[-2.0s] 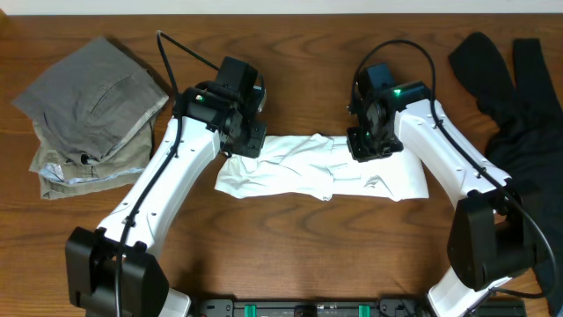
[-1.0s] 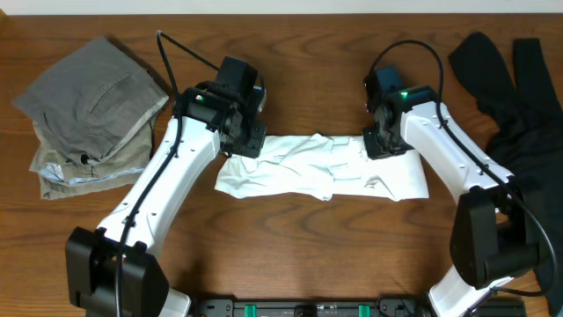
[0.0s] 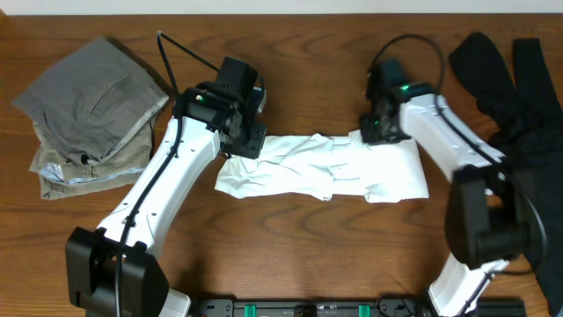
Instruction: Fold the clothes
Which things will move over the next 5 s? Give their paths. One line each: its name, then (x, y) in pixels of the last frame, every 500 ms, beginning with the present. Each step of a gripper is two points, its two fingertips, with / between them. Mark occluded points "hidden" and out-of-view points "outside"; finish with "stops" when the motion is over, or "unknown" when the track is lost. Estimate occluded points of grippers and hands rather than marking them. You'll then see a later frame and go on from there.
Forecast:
robot's right gripper: (375, 134)/(382, 134) (386, 142)/(397, 141) (359, 166)/(369, 164) (363, 166)/(363, 166) (364, 145)/(364, 145) (362, 140)/(362, 140) (353, 149)/(353, 149) (349, 151)/(351, 151) (359, 158)/(363, 157) (356, 165)/(366, 164) (355, 169)/(363, 168)

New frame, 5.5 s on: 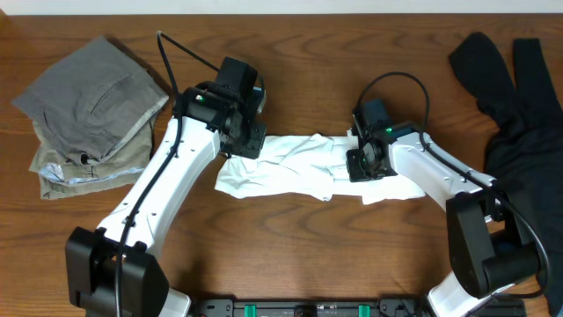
robot's left gripper: (240, 141)/(256, 145) (240, 141)/(256, 145) (240, 141)/(256, 145) (240, 141)/(256, 145) (240, 141)/(256, 145) (240, 141)/(256, 145) (240, 141)/(256, 145) (240, 141)/(256, 146) (240, 141)/(256, 146) (239, 142)/(256, 147) (197, 137)/(223, 137)
robot's right gripper: (361, 173)/(361, 173) (360, 150)/(360, 150) (355, 147)/(355, 147) (340, 159)/(341, 158) (345, 161)/(351, 160) (400, 161)/(400, 161) (390, 188)/(390, 188) (391, 171)/(391, 171) (406, 169)/(407, 169) (398, 184)/(398, 184) (407, 150)/(410, 150)

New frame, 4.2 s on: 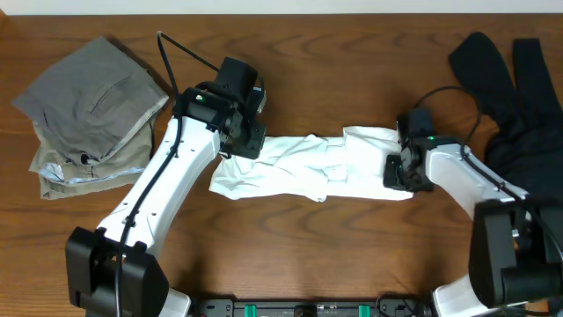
white t-shirt with green print: (317, 166) (317, 166) (318, 166) (319, 166) (321, 166) (306, 165) (291, 164) (276, 163) (285, 163) (294, 164) (292, 164)
robot's left gripper: (240, 141)/(256, 146) (223, 139)/(244, 143) (204, 149)/(228, 149) (218, 168)/(239, 168) (233, 177)/(234, 177) (179, 155)/(180, 155) (187, 139)/(188, 139) (247, 151)/(248, 150) (293, 144)/(294, 144) (313, 147)/(318, 147) (324, 146)/(332, 148)
robot's right gripper: (398, 182)/(399, 182) (401, 166)/(403, 166) (406, 152)/(411, 153) (405, 153)/(411, 154) (405, 153)/(411, 154) (405, 154)/(411, 155) (405, 158)/(411, 159) (406, 162)/(412, 164) (404, 165)/(410, 166) (393, 170)/(397, 171) (392, 170)/(397, 171)

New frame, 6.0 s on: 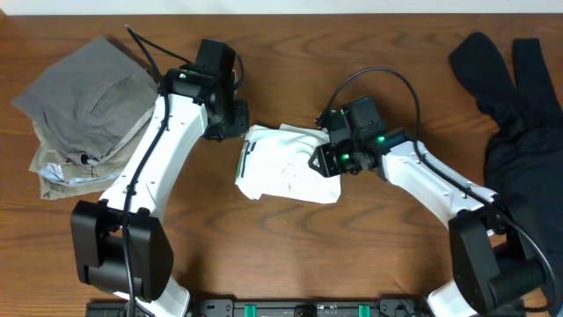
white t-shirt with green print: (289, 164) (292, 162) (312, 153) (316, 151) (316, 151) (314, 151) (317, 153) (327, 157) (341, 157) (344, 156) (349, 154)
robot's left gripper: (228, 129)/(238, 129) (227, 131)/(238, 130) (227, 133)/(237, 132) (233, 131)/(244, 131) (236, 131)/(246, 131) (236, 131)/(246, 131) (237, 129)/(248, 129) (259, 126)/(270, 128) (281, 140)/(293, 143) (298, 155)/(309, 159) (319, 165)/(329, 170)
robot's right gripper: (309, 163)/(317, 161) (323, 152)/(323, 152) (350, 127)/(351, 127) (347, 133)/(355, 132) (315, 167)/(323, 164) (317, 173)/(322, 171) (319, 174)/(319, 174) (336, 155)/(337, 155) (356, 152)/(356, 151) (358, 148)/(360, 148) (360, 145)/(361, 145)

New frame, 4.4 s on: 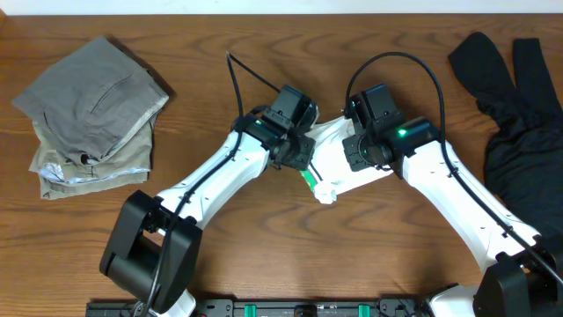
white t-shirt with green print: (344, 156) (346, 156) (361, 146) (365, 142) (373, 139) (359, 146) (345, 152) (337, 154) (328, 156) (329, 158) (337, 159)
robot's left gripper: (297, 151)/(308, 155) (317, 162)/(328, 167) (325, 161)/(340, 168) (329, 155)/(345, 163) (327, 159)/(342, 167) (288, 149)/(303, 153) (262, 138)/(278, 140) (273, 136)/(287, 138) (291, 149)/(303, 152) (295, 164)/(306, 167) (298, 176)/(305, 177)
robot's right gripper: (358, 149)/(360, 149) (358, 148)/(359, 148) (381, 136)/(381, 136) (383, 139)/(388, 139) (397, 136)/(406, 137) (391, 160)/(399, 160) (339, 179)/(347, 178) (356, 128)/(356, 128) (323, 137)/(323, 137) (337, 152)/(337, 152) (349, 149)/(352, 149)

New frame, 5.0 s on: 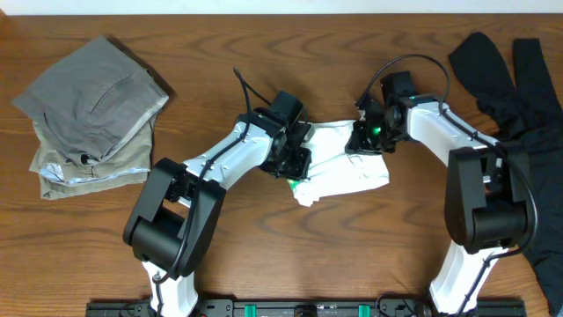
white t-shirt with green print: (337, 159) (358, 150) (370, 144) (370, 145) (337, 166) (319, 174) (316, 176) (313, 174) (309, 172) (309, 168) (310, 164)
robot's left gripper: (298, 176)/(305, 177) (292, 174)/(299, 176) (289, 153)/(297, 155) (288, 154)/(296, 156) (275, 151)/(283, 153) (260, 124)/(274, 126) (260, 119)/(277, 122) (261, 140)/(277, 143) (258, 177)/(268, 178) (268, 191)/(273, 192) (251, 162)/(269, 164)
robot's right gripper: (349, 149)/(352, 149) (380, 134)/(385, 134) (401, 107)/(407, 107) (396, 135)/(401, 135) (360, 156)/(364, 156) (341, 160)/(345, 158) (349, 153)/(356, 151) (337, 190)/(344, 187) (338, 185)/(348, 181) (341, 140)/(355, 135) (335, 144)/(350, 139)

